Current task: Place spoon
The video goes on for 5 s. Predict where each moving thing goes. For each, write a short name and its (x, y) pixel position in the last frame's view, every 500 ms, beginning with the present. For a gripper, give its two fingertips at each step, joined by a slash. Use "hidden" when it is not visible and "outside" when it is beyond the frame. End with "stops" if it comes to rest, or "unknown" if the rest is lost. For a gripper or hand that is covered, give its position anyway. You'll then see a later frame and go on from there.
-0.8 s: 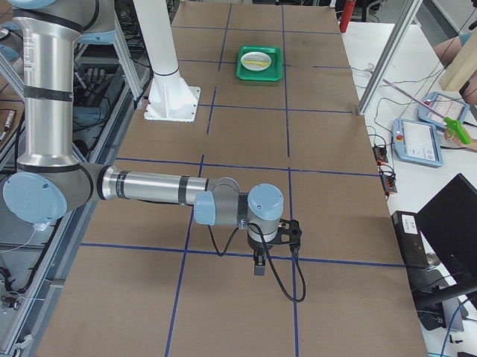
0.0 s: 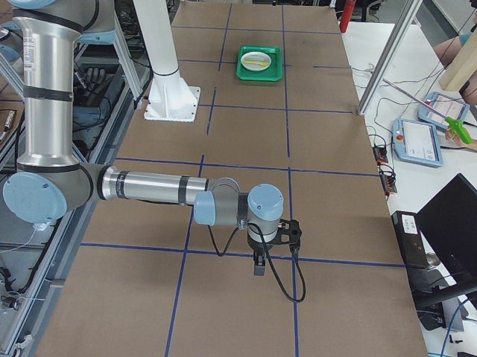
right gripper: outside (280, 18)/(280, 16) (275, 32)/(275, 30) (265, 56)/(265, 54) (262, 61)/(262, 58) (258, 64)/(258, 61) (255, 67)/(255, 64) (254, 66)/(254, 64) (253, 65)/(253, 63) (255, 68)/(255, 67) (258, 72)/(258, 70)

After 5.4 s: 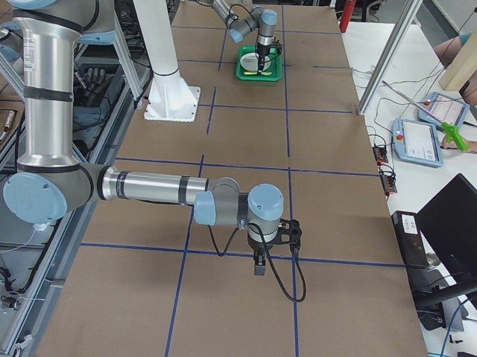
right gripper: (259, 74)/(259, 73) (269, 64)/(269, 62) (278, 54)/(278, 52) outside outside outside outside outside outside outside outside

